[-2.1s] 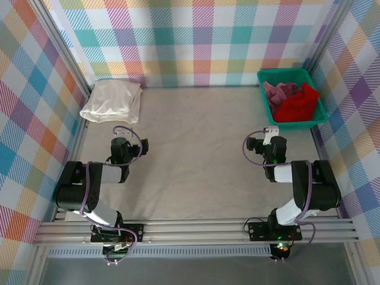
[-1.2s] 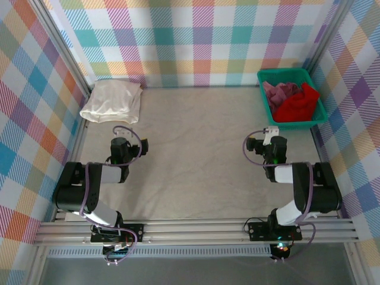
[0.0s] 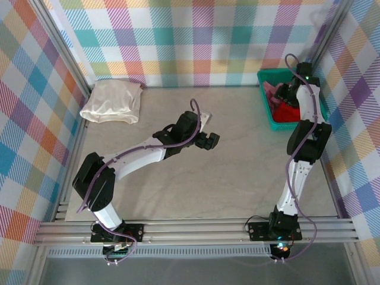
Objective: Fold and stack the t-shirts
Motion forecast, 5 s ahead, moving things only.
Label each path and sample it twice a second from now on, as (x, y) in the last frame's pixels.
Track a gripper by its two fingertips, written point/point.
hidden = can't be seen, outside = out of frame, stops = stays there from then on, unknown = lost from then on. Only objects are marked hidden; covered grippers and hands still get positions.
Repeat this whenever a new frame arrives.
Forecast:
red t-shirt: (297, 106) (297, 106) (296, 107) (296, 106) (286, 101) (261, 92) (209, 132) (198, 142) (198, 143) (198, 144) (200, 141)
robot's left gripper: (197, 127)/(216, 136) (196, 128)/(215, 137) (195, 129)/(213, 138) (192, 129)/(211, 138) (191, 125)/(211, 134) (181, 108)/(202, 118) (158, 128)/(178, 135) (186, 145)/(200, 154) (193, 134)/(193, 134) (192, 131)/(200, 135) (198, 132)/(202, 135)
robot's right gripper: (279, 97)/(289, 103) (286, 90)/(292, 93) (292, 98)/(299, 102) (291, 101)/(291, 101) (306, 73)/(306, 73) (276, 31)/(276, 31) (200, 97)/(205, 98) (222, 122)/(230, 124) (212, 148)/(219, 152) (209, 147)/(210, 147) (218, 138)/(218, 138)

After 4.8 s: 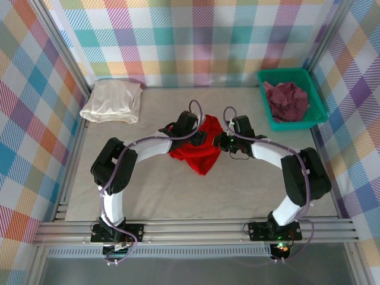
red t-shirt: (198, 144) (203, 138) (208, 133) (210, 129) (203, 131) (195, 134) (191, 136) (191, 136) (191, 135) (190, 133) (188, 133)
robot's left gripper: (194, 131)/(204, 136) (197, 133)/(197, 133) (166, 114)/(166, 114) (133, 120)/(133, 120) (138, 132)/(138, 132) (119, 139)/(130, 136) (171, 114)/(184, 117) (180, 128)/(180, 128) (167, 117)/(167, 117) (157, 123)/(157, 123) (140, 122)/(140, 122)
robot's right gripper: (214, 143)/(214, 143) (224, 141)/(224, 141) (245, 128)/(245, 128) (252, 99)/(252, 99) (236, 105)/(236, 105) (213, 78)/(220, 79) (226, 141)/(233, 144) (226, 147)/(233, 150) (221, 152)/(228, 156) (211, 149)/(217, 152) (221, 143)/(221, 143)

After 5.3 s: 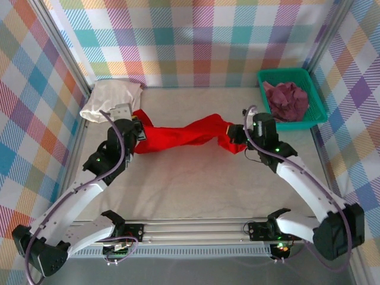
red t-shirt: (188, 134) (185, 138) (185, 133) (185, 126) (188, 133) (191, 140) (189, 142) (187, 144) stops
robot's left gripper: (131, 117)/(132, 117) (116, 106)/(116, 106) (94, 99)/(94, 99) (130, 53)/(130, 53) (150, 87)/(161, 90) (180, 154)/(189, 157) (203, 179)/(204, 179) (167, 176)/(167, 176) (149, 171)/(149, 171) (154, 166)/(154, 166) (149, 169)/(149, 169)
robot's right gripper: (229, 128)/(229, 128) (242, 117)/(242, 117) (252, 119)/(252, 119) (235, 94)/(235, 94) (226, 84)/(233, 88) (240, 142)/(248, 146) (239, 140)/(246, 144) (239, 143)/(243, 145) (243, 159)/(248, 162) (212, 142)/(220, 140) (211, 150)/(215, 148)

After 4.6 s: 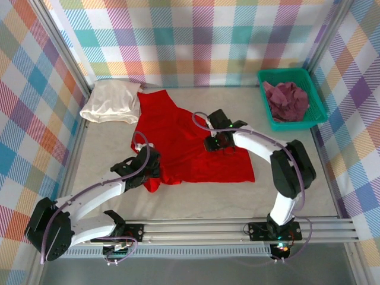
red t-shirt: (185, 145) (186, 144) (190, 141) (194, 138) (193, 137) (192, 137) (191, 138) (192, 139) (194, 141) (196, 141) (197, 140)
robot's left gripper: (153, 166)/(153, 166) (149, 169)/(149, 169) (147, 170)/(147, 170) (146, 170)/(146, 170) (154, 170)/(154, 170) (151, 161)/(159, 160) (143, 151)/(147, 150) (155, 130)/(155, 130) (159, 124)/(159, 124) (166, 115)/(166, 115) (163, 116)/(163, 116)
robot's right gripper: (210, 146)/(218, 144) (213, 150)/(215, 149) (219, 128)/(219, 128) (239, 79)/(239, 79) (243, 75)/(246, 75) (248, 83)/(255, 83) (238, 146)/(238, 146) (238, 146)/(238, 146) (250, 164)/(250, 164) (241, 130)/(241, 130) (235, 123)/(235, 123)

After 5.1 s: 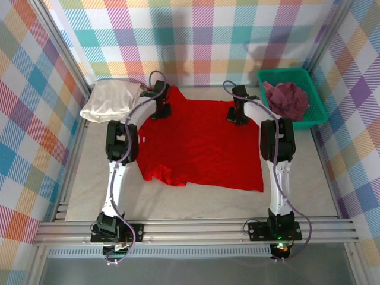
red t-shirt: (197, 140) (200, 135) (202, 135) (202, 135) (203, 133) (204, 131) (204, 132) (203, 133) (201, 135) (198, 140) (197, 141)
robot's left gripper: (162, 115)/(162, 115) (149, 127)/(149, 127) (158, 178)/(163, 178) (165, 170)/(170, 169) (172, 148)/(172, 148) (181, 137)/(185, 139) (166, 165)/(173, 166) (175, 163)/(175, 163) (163, 175)/(163, 175) (152, 191)/(161, 190) (144, 194)/(151, 190)
robot's right gripper: (235, 122)/(235, 122) (239, 113)/(239, 113) (231, 101)/(232, 102) (234, 151)/(238, 152) (241, 162)/(245, 163) (239, 156)/(243, 157) stops

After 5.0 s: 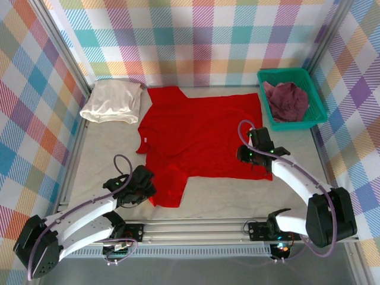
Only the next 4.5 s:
red t-shirt: (197, 141) (197, 141) (192, 147) (192, 147) (192, 147) (192, 146) (192, 145) (193, 144) (192, 142) (193, 139)
robot's left gripper: (145, 194)/(151, 190) (154, 194)/(154, 194) (142, 203)/(142, 203) (145, 196)/(145, 196) (145, 189)/(145, 189) (145, 185)/(145, 185) (142, 179)/(142, 179) (138, 177)/(138, 177) (131, 177)/(131, 177) (140, 162)/(140, 162)
robot's right gripper: (240, 153)/(245, 154) (240, 154)/(245, 155) (259, 157)/(265, 161) (262, 172)/(270, 179) (259, 181)/(267, 191) (262, 189)/(265, 192) (262, 178)/(266, 183) (264, 177)/(265, 177) (267, 177)/(267, 177) (268, 166)/(268, 166)

